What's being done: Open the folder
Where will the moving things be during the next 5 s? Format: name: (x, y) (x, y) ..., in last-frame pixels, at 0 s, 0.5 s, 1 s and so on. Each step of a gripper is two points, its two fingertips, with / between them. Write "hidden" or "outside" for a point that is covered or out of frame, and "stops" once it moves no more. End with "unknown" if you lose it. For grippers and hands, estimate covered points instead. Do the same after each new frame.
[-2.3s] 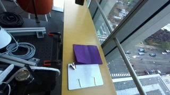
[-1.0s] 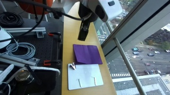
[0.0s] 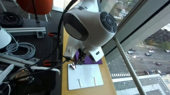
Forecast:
purple folder: (87, 54) (87, 54) (87, 54) (87, 54) (87, 54) (87, 53) (89, 54) (92, 56) (92, 53) (91, 50) (90, 47)
small whiteboard: (85, 76) (85, 76) (85, 76) (85, 76) (85, 76) (85, 76) (86, 79) (87, 82) stops
staple remover: (73, 66) (73, 66) (73, 66) (73, 66) (73, 66) (73, 67) (74, 70) (75, 74) stops
gripper: (78, 61)/(79, 50) (80, 63)/(81, 52) (80, 65)/(80, 55) (79, 64)/(80, 55) (78, 63)/(79, 56) (80, 60)/(80, 59) (85, 60)/(85, 59) (89, 56)/(89, 56) (91, 45)/(91, 45) (85, 39)/(85, 38) (83, 35)/(83, 35)

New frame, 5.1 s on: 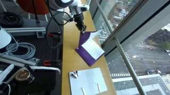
purple folder: (90, 47) (88, 46) (86, 46) (84, 46) (84, 46) (82, 44) (81, 44) (84, 49) (86, 49) (86, 49) (85, 52)
gripper: (84, 35)/(83, 35) (83, 33)/(83, 33) (75, 32)/(75, 32) (73, 32)/(73, 32) (73, 31)/(73, 30) (71, 27)/(71, 27) (69, 26)/(69, 26) (73, 29)/(73, 28) (77, 29)/(77, 29) (76, 29)/(74, 25) (80, 26)/(77, 18)

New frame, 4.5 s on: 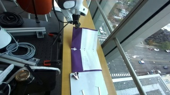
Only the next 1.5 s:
gripper: (76, 28)/(74, 25) (81, 26)/(77, 19) (90, 33)/(88, 24) (92, 34)/(90, 23)

